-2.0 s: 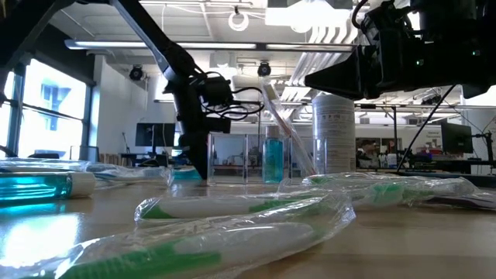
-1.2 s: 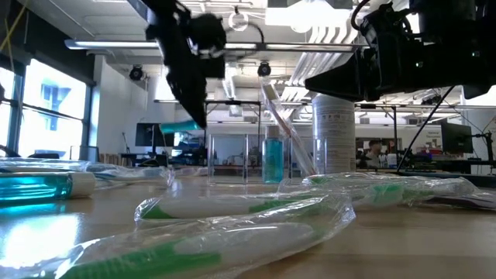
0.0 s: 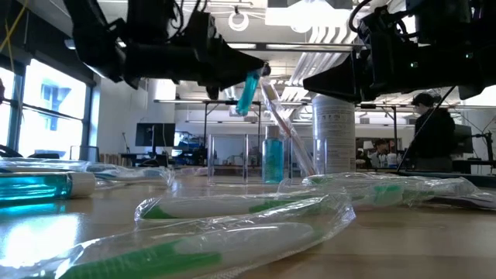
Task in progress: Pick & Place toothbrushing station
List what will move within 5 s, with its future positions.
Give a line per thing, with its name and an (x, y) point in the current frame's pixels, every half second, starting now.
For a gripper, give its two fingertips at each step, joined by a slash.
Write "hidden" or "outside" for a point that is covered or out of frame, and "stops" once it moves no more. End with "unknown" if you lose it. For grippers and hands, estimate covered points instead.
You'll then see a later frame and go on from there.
small blue mouthwash bottle: (250, 89) (256, 105) (262, 121) (262, 139) (254, 154) stops
robot's left gripper: (262, 70)/(263, 65) (278, 87)/(279, 83) (280, 111)/(281, 108) (278, 118)/(281, 113) (278, 119)/(282, 111) (276, 89)/(276, 79) (206, 70)/(194, 49) (147, 134)/(141, 122) (147, 176)/(143, 173) (140, 177)/(137, 175) (129, 163)/(128, 165)

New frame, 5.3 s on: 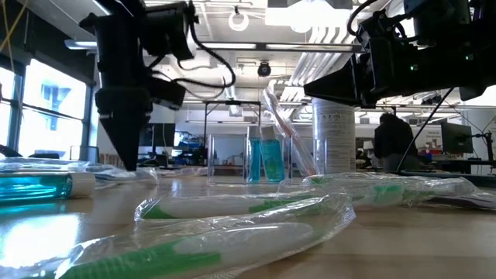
wrapped blue toothbrush: (87, 171) (98, 163) (109, 155) (120, 147) (158, 111) (197, 74) (228, 50) (232, 77) (239, 104) (241, 119) (243, 129)
robot's left gripper: (133, 167)/(133, 169) (128, 187)/(127, 188) (134, 186)/(134, 187) (162, 153)/(162, 153) (187, 47)/(187, 47) outside (242, 14)/(242, 14) (239, 42)/(239, 42) (253, 81)/(253, 80) (253, 98)/(253, 97) (254, 102)/(254, 97)
robot's right gripper: (304, 88)/(304, 90) (304, 90)/(305, 92) (304, 91)/(305, 93) (304, 92)/(304, 94) (304, 92)/(305, 94) (304, 92)/(304, 94) (304, 94)/(305, 96) (301, 98)/(302, 101) (302, 104)/(303, 106) stops

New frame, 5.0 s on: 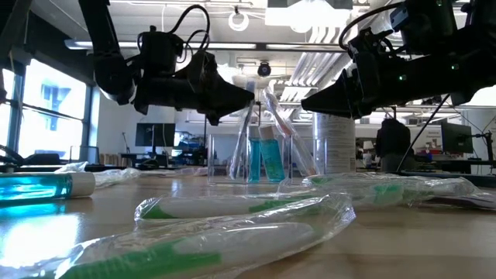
robot's left gripper: (254, 102)/(254, 97) (253, 104)/(251, 98) (254, 108)/(251, 103) (250, 101)/(248, 96) (242, 84)/(242, 80) (191, 97)/(190, 96) (170, 132)/(174, 132) (179, 161)/(183, 161) (178, 162)/(183, 164) (175, 177)/(180, 179) (177, 184)/(177, 184)
robot's right gripper: (302, 103)/(303, 105) (302, 105)/(303, 108) (302, 106)/(303, 108) (302, 106)/(303, 108) (302, 107)/(304, 109) (302, 108)/(304, 110) (301, 110)/(303, 112) (302, 113)/(304, 115) stops

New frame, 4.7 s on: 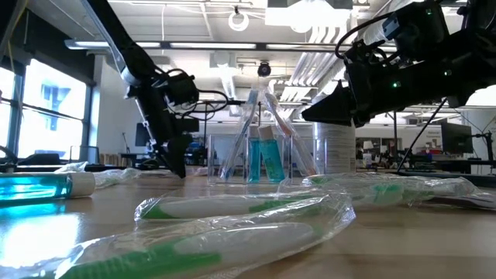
wrapped purple toothbrush: (167, 172) (163, 173) (147, 111) (155, 64) (178, 69) (191, 67) (203, 66) (214, 63) (218, 63) (222, 69) (231, 71)
robot's left gripper: (173, 181)/(178, 183) (178, 178)/(179, 178) (179, 107)/(179, 107) (192, 49)/(192, 49) (218, 47)/(218, 47) (227, 45)/(227, 45) (233, 38)/(233, 38) (250, 28)/(250, 28) (253, 34)/(253, 34) (253, 40)/(253, 40) (254, 43)/(253, 36)
robot's right gripper: (302, 114)/(304, 116) (302, 114)/(304, 116) (301, 112)/(302, 115) (308, 71)/(304, 76) (274, 54)/(270, 65) (252, 18)/(249, 34) (253, 13)/(249, 27) (253, 13)/(249, 26) (252, 14)/(249, 20) (251, 18)/(250, 19) (251, 24)/(251, 24)

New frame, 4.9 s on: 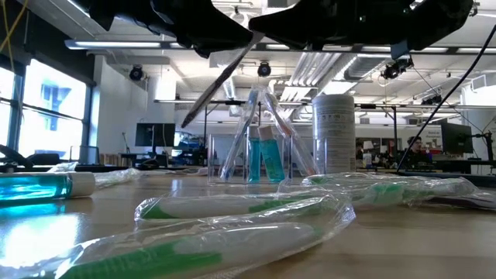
wrapped purple toothbrush: (228, 71) (242, 70) (261, 82) (281, 97) (301, 112) (303, 123) (298, 126) (291, 124) stops
robot's left gripper: (254, 42)/(253, 37) (250, 49)/(248, 38) (217, 72)/(210, 61) (204, 89)/(196, 78) (202, 94)/(193, 84) (197, 102)/(188, 93) stops
robot's right gripper: (251, 23)/(251, 23) (258, 19)/(258, 20) outside (322, 2)/(322, 3) (297, 56)/(297, 57) (286, 86)/(286, 87) (286, 69)/(291, 76) (365, 53)/(358, 70) (412, 114)/(396, 125) (433, 188)/(413, 190) (418, 193)/(405, 195)

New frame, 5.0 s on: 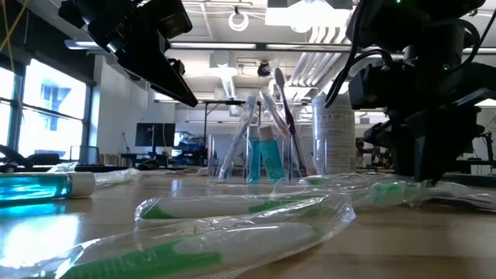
wrapped green toothbrush: (379, 184) (374, 181) (342, 150) (311, 121) (287, 105) (265, 89) (256, 72) (258, 64) (263, 60) (261, 60) (254, 63)
robot's left gripper: (196, 103)/(187, 94) (196, 103)/(188, 94) (228, 57)/(218, 50) (248, 44)/(243, 52) (288, 67)/(284, 84) (283, 76)/(279, 96) (280, 77)/(276, 97) (276, 89)/(275, 93) (272, 92)/(272, 92) (270, 93)/(270, 93) (249, 95)/(249, 95)
robot's right gripper: (418, 193)/(405, 195) (411, 188)/(410, 188) (364, 141)/(364, 141) (334, 132)/(334, 132) (307, 118)/(306, 118) (287, 102)/(287, 102) (282, 79)/(282, 79) (282, 78)/(281, 79) (285, 80)/(282, 85) (308, 62)/(308, 71) (379, 92)/(376, 98)

